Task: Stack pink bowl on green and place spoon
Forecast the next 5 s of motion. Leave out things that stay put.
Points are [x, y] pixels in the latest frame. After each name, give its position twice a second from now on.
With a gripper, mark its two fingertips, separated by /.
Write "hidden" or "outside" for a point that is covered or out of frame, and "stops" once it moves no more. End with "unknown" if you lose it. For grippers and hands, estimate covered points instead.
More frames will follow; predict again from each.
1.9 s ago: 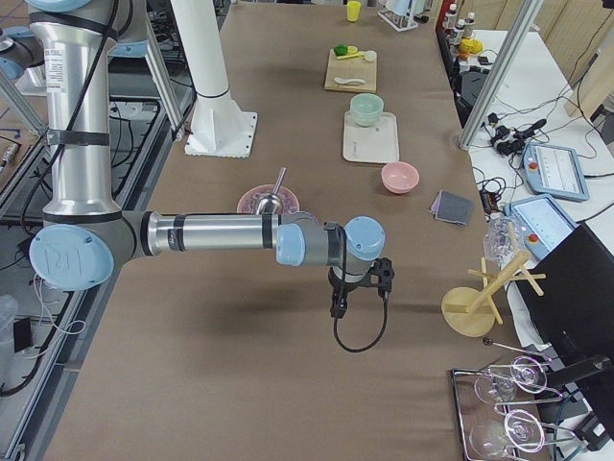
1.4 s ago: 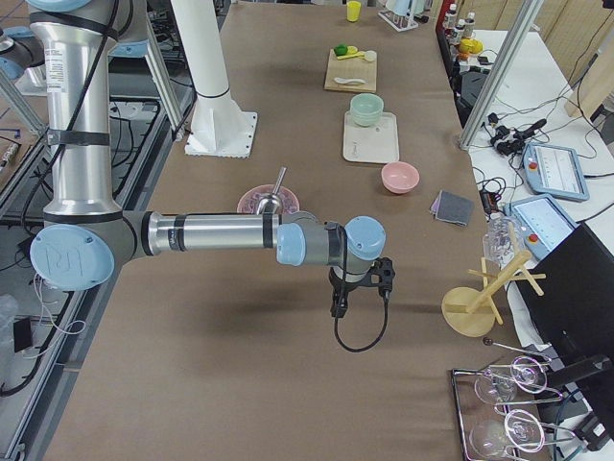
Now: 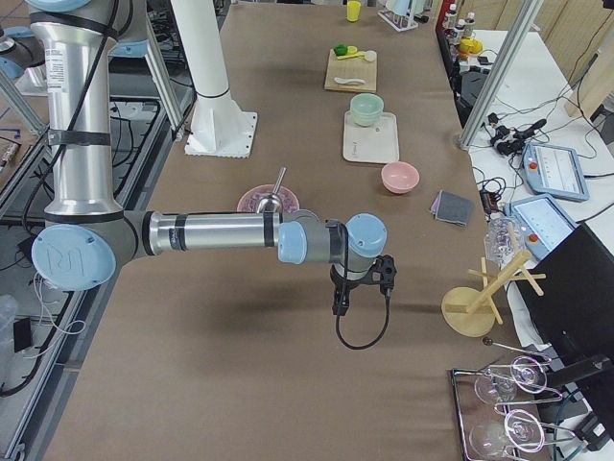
robot's left gripper: outside/[342, 6] outside/[342, 6] outside/[342, 6] outside/[342, 6] outside/[343, 5] outside/[346, 4] outside/[355, 3] outside/[362, 3] outside/[362, 2] outside/[365, 1] outside/[368, 4]
robot's right gripper: [339, 276]/[337, 308] [339, 276]/[337, 307] [340, 275]/[338, 306] [342, 274]/[340, 305] [344, 273]/[342, 304] [351, 265]/[349, 297] [380, 234]/[380, 264] [396, 210]/[398, 236] [403, 191]/[400, 214] [399, 178]/[396, 200] [397, 174]/[394, 194]

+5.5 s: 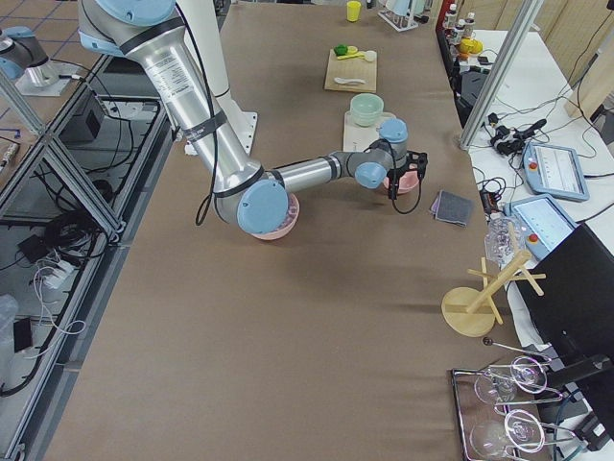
small pink bowl: [401, 178] [403, 173] [405, 168] [406, 162] [408, 155] [409, 150] [408, 146] [408, 143] [408, 139] [408, 136] [407, 132]
robot's left gripper: [368, 6]/[367, 10] [367, 10]/[367, 14] [365, 20]/[367, 24] [360, 40]/[364, 46] [354, 56]/[357, 66] [351, 69]/[353, 79] [352, 74]/[354, 84] [353, 77]/[354, 85] stops
robot's right gripper: [396, 179]/[394, 198] [394, 189]/[394, 193] [398, 185]/[398, 186] [402, 175]/[402, 176] [404, 168]/[404, 169] [406, 162]/[405, 163] [406, 158]/[406, 159] [406, 157]/[405, 158] [405, 157]/[405, 158] [405, 152]/[405, 153] [405, 146]/[405, 147]

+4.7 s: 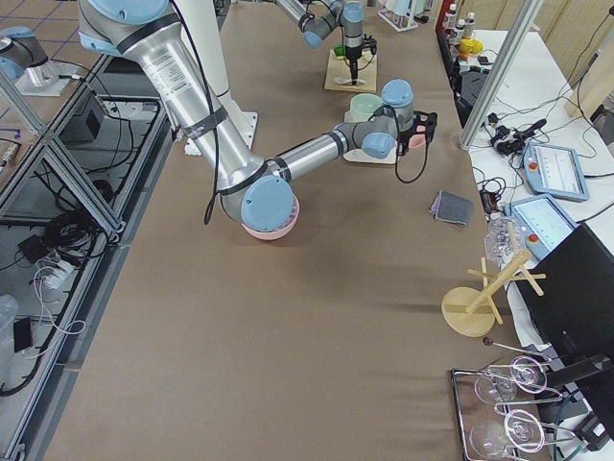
small pink bowl: [408, 134] [407, 131] [403, 123] [399, 115] [394, 106] [382, 95] [375, 93] [371, 93] stops
white spoon: [349, 81] [349, 81] [350, 78] [351, 76] [352, 72] [355, 64] [355, 64] [355, 63] hidden hidden hidden
robot's left gripper: [352, 79]/[353, 85] [352, 79]/[353, 85] [352, 81]/[352, 85] [352, 81]/[352, 83] [356, 73]/[357, 75] [359, 68]/[359, 69] stops
robot's right gripper: [405, 149]/[405, 150] [405, 145]/[405, 146] [404, 144]/[404, 145] [402, 138]/[402, 139] [392, 118]/[392, 119] [383, 105]/[383, 106] [377, 100]/[377, 101] [373, 102]/[373, 103] [371, 103]/[370, 104] [365, 105]/[365, 106] [364, 108]/[364, 109]

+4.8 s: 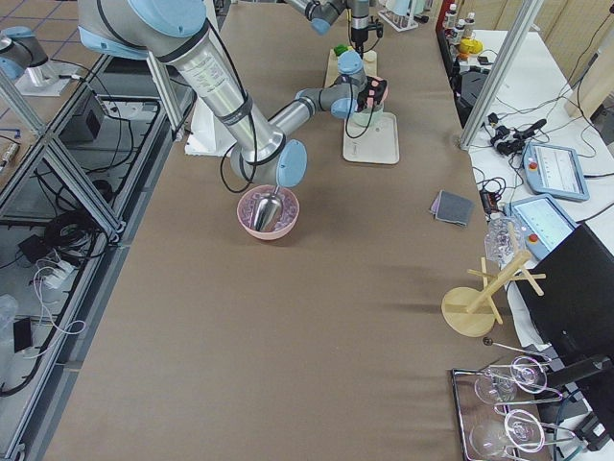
robot's left gripper: [357, 68]/[358, 70] [357, 68]/[358, 70] [357, 68]/[358, 70] [358, 68]/[358, 69] [362, 69]/[362, 70] [373, 72]/[373, 73] [376, 89]/[376, 90] [378, 94]/[378, 95] [381, 92]/[380, 95] [385, 67]/[387, 71] [385, 34]/[386, 39]
robot's right gripper: [365, 106]/[364, 107] [364, 109]/[363, 110] [363, 109]/[363, 110] [365, 107]/[362, 115] [368, 93]/[362, 113] [376, 93]/[369, 114] [379, 99]/[373, 120] [380, 99]/[374, 120] [379, 101]/[373, 123] [382, 122]/[376, 145] [386, 178]/[383, 205]

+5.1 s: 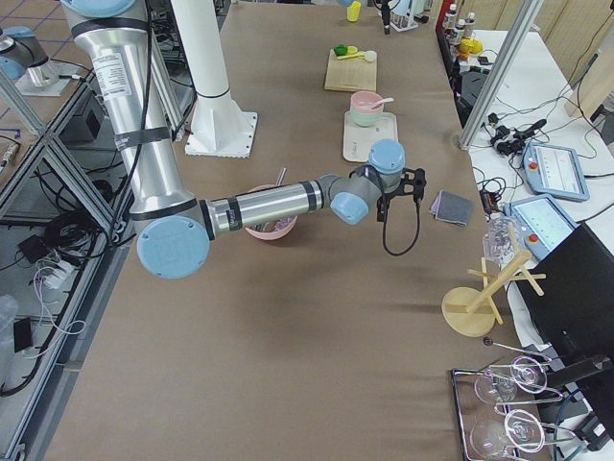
robot's left gripper: [385, 30]/[385, 35] [377, 12]/[376, 20] [368, 4]/[368, 12] outside/[354, 2] stops
robot's right gripper: [384, 187]/[382, 214] [366, 268]/[369, 297] [353, 301]/[357, 332] [344, 286]/[345, 319] [341, 283]/[341, 316] stops

